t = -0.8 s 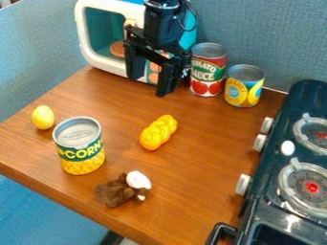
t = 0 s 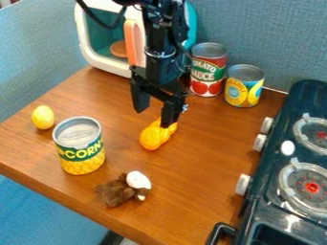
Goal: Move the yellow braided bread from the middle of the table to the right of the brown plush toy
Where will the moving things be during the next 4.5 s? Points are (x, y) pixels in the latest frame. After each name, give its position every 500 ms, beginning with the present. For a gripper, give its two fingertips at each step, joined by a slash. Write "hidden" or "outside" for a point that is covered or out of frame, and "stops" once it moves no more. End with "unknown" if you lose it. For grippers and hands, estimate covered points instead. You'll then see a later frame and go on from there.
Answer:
yellow braided bread: (158, 132) (158, 132) (158, 132) (161, 111) (167, 111) (176, 145) (185, 179) (183, 202) (182, 207) (182, 207)
black robot gripper: (141, 111)/(168, 126) (142, 121)/(168, 136) (143, 129)/(163, 142) (145, 108)/(167, 121) (151, 109)/(173, 123) (159, 142)/(181, 158) (168, 176)/(190, 194) (162, 198)/(184, 219) (157, 204)/(180, 225) (146, 149)/(178, 172)

